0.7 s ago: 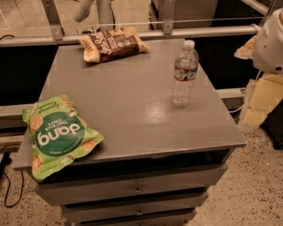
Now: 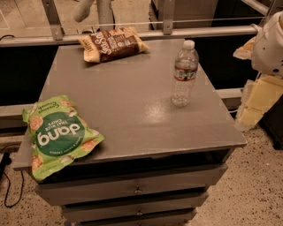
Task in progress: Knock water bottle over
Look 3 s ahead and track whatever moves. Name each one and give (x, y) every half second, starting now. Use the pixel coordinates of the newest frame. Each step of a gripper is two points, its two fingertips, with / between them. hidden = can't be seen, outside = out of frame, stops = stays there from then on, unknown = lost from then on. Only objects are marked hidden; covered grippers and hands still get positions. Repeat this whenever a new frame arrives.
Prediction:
clear plastic water bottle: (185, 74) (185, 74) (181, 74) (175, 73) (169, 72) (141, 76) (135, 83)
robot gripper: (239, 127)/(235, 55) (220, 123)/(224, 59) (200, 117)/(209, 59) (179, 110)/(193, 56) (159, 103)/(177, 54) (140, 102)/(160, 55) (134, 102)/(153, 56)

